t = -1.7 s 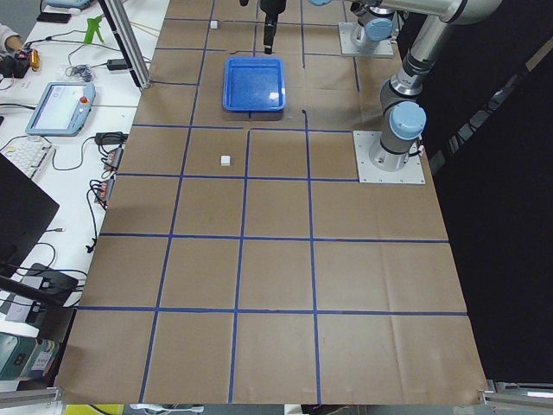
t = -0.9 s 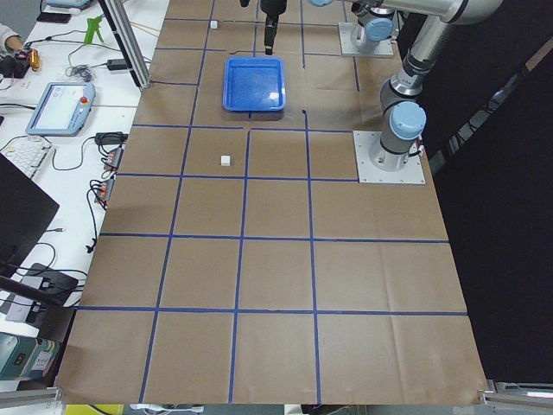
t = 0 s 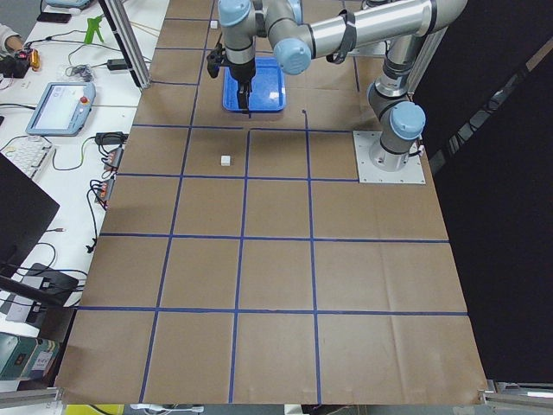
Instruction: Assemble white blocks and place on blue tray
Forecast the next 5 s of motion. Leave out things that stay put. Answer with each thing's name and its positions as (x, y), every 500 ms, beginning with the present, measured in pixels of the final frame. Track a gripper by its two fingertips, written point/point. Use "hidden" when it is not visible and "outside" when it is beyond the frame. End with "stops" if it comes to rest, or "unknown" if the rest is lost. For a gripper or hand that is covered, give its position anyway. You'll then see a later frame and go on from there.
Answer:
small white block: (226, 160) (226, 160) (226, 160) (226, 160) (226, 160) (226, 160) (228, 143) (234, 112) (242, 92) (252, 84) (256, 85)
robot's left gripper: (247, 111)/(250, 92) (225, 150)/(230, 130) (218, 167)/(224, 149) (222, 170)/(228, 152) (222, 168)/(228, 150) (222, 166)/(226, 154) (220, 157)/(222, 150) (224, 117)/(229, 112) (239, 88)/(246, 86) (251, 82)/(258, 81) (254, 85)/(261, 85)
robot's right gripper: outside outside outside outside (224, 3)/(207, 3) (222, 16)/(205, 15) (224, 24)/(207, 23) (224, 25)/(208, 25) (221, 26)/(210, 26) (218, 26)/(212, 26) (216, 16)/(210, 15)

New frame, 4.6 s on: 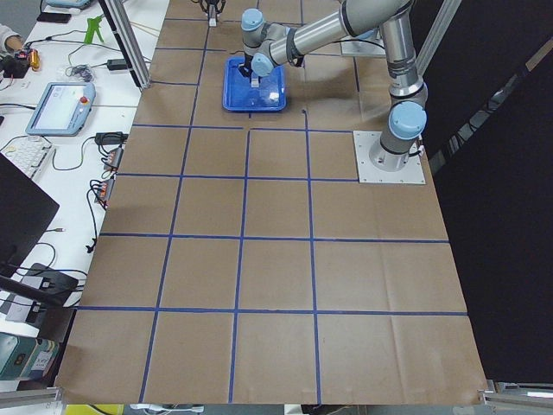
small white block: (213, 22) (215, 13) (223, 10) (239, 18) (243, 39) (246, 58) (247, 69) (248, 75) (250, 77) (253, 78) (255, 79)
robot's left gripper: (252, 83)/(259, 83) (254, 86)/(262, 86) (251, 86)/(265, 85) (250, 70)/(270, 69) (261, 58)/(283, 52) (265, 56)/(280, 43) (250, 53)/(257, 39) (256, 54)/(260, 39) (261, 52)/(262, 36) stops
robot's right gripper: (218, 25)/(211, 24) (217, 13)/(210, 12) (229, 13)/(222, 13) (246, 22)/(239, 22) (253, 41)/(245, 40) (251, 63)/(244, 62) (253, 76)/(246, 75) (252, 77)/(245, 76) (256, 79)/(249, 77) (258, 80)/(251, 79) (261, 81)/(254, 80)

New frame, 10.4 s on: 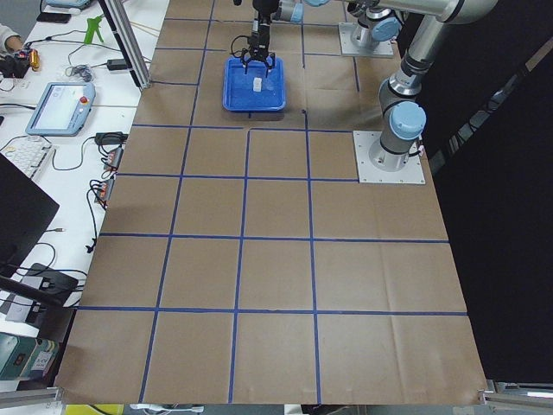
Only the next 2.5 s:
robot's right gripper: (266, 80)/(249, 77) (264, 67)/(246, 63) (261, 45)/(246, 38) (259, 17)/(253, 6) outside outside

